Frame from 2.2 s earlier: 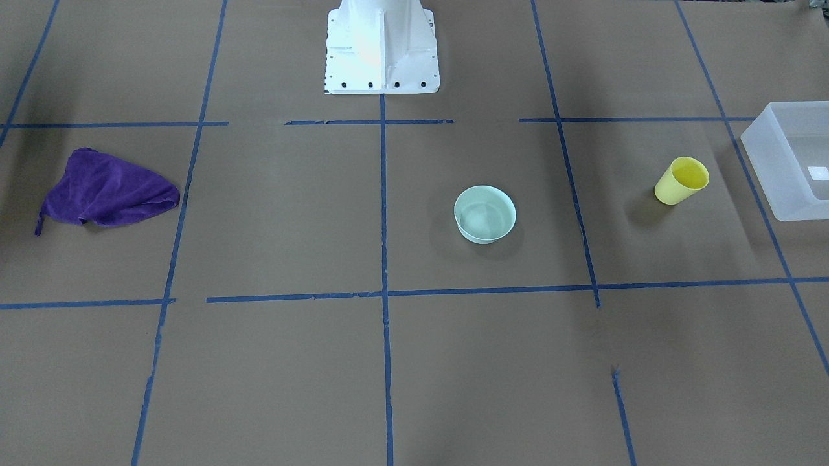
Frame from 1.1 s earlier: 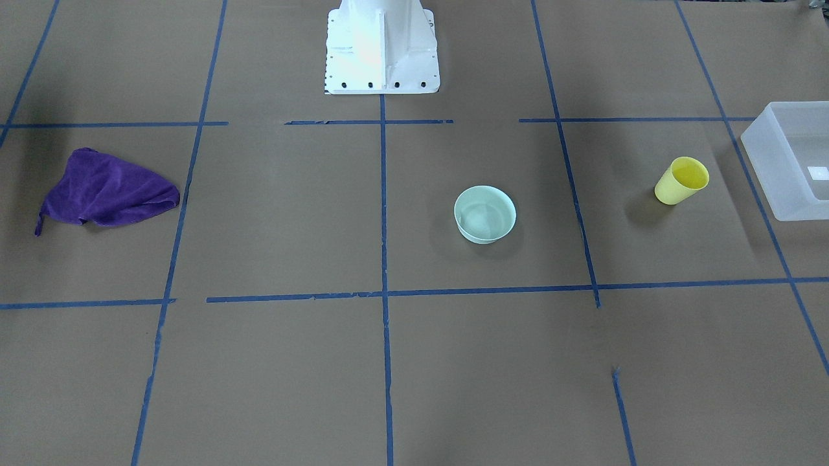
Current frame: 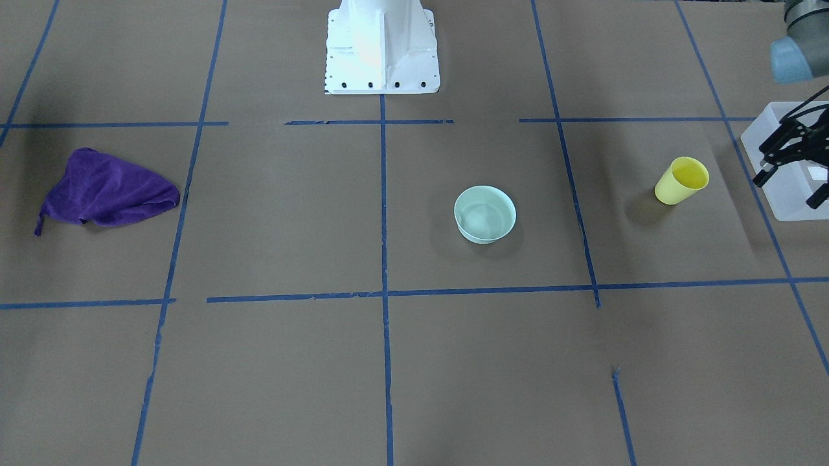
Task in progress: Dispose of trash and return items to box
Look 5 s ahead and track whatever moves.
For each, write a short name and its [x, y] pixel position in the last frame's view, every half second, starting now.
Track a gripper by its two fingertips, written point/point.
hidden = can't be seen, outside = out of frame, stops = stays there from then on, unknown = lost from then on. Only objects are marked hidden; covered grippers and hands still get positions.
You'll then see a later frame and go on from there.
yellow cup: [681, 180] [681, 180] [681, 180] [681, 181] [708, 163] [801, 152] hidden hidden hidden [811, 171] [807, 178]
robot's left gripper: [810, 207]/[760, 187] [755, 194]/[713, 187] [724, 186]/[697, 182] [703, 184]/[703, 184] [726, 167]/[725, 167] outside outside outside outside outside outside/[828, 168]

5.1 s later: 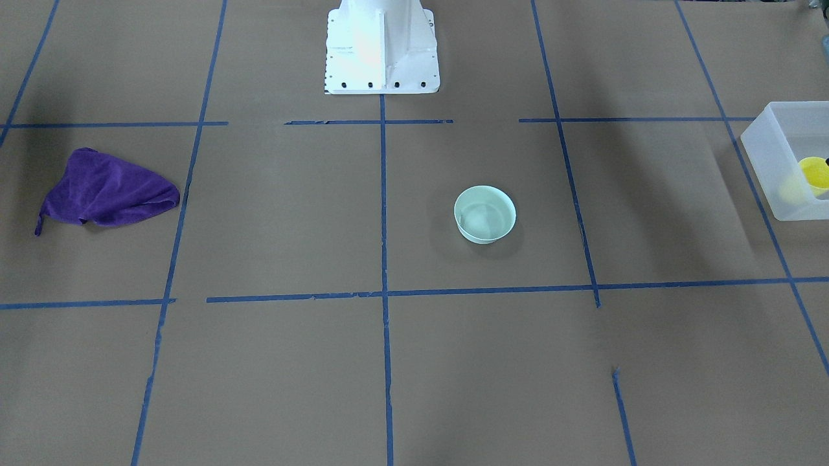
purple cloth: [108, 190] [108, 190] [108, 190] [108, 190] [108, 190] [102, 190] [83, 190] [71, 190] hidden hidden hidden
robot's left gripper: outside/[828, 168] outside/[796, 178] [792, 209]/[740, 192] [787, 212]/[735, 194] [787, 212]/[735, 194] [787, 212]/[735, 194] [787, 213]/[734, 194] [786, 213]/[733, 194] [782, 213]/[730, 194] [773, 214]/[721, 194] [766, 215]/[714, 195]
robot's right gripper: outside outside [44, 191]/outside [101, 207]/[50, 217] [111, 218]/[76, 224] [100, 219]/[97, 219] [86, 189]/[85, 189] outside outside outside outside

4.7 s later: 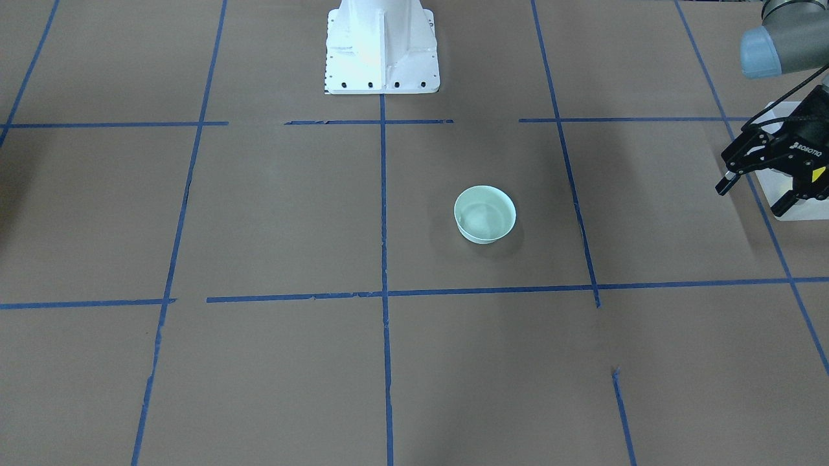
pale green bowl: [484, 214] [484, 214] [484, 214] [484, 214] [484, 212] [485, 206] [582, 187] [704, 172] [782, 162] [819, 157] hidden
robot's left gripper: [771, 214]/[719, 194] [748, 217]/[698, 198] [640, 219]/[595, 209] [537, 205]/[511, 206] [517, 210]/[499, 211] [512, 202]/[511, 202] [580, 188]/[579, 188] [736, 175]/[735, 175] outside outside outside

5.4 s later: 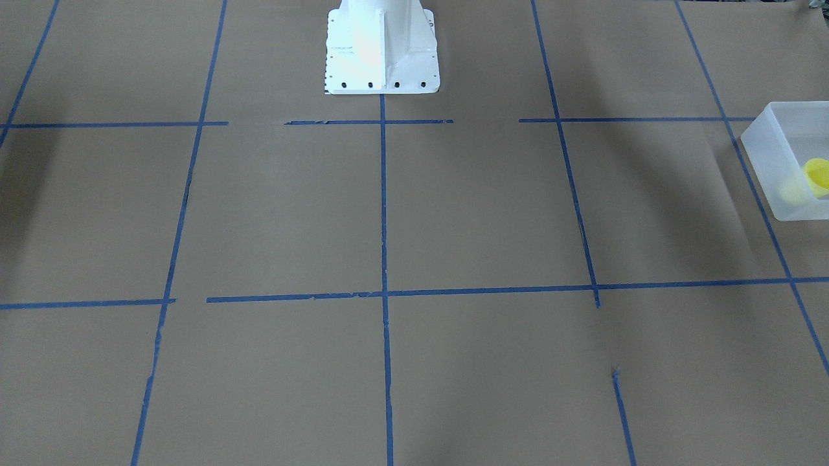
robot's left gripper: outside outside outside outside outside outside/[827, 126] [807, 138]/[768, 128] outside/[821, 124] outside outside outside

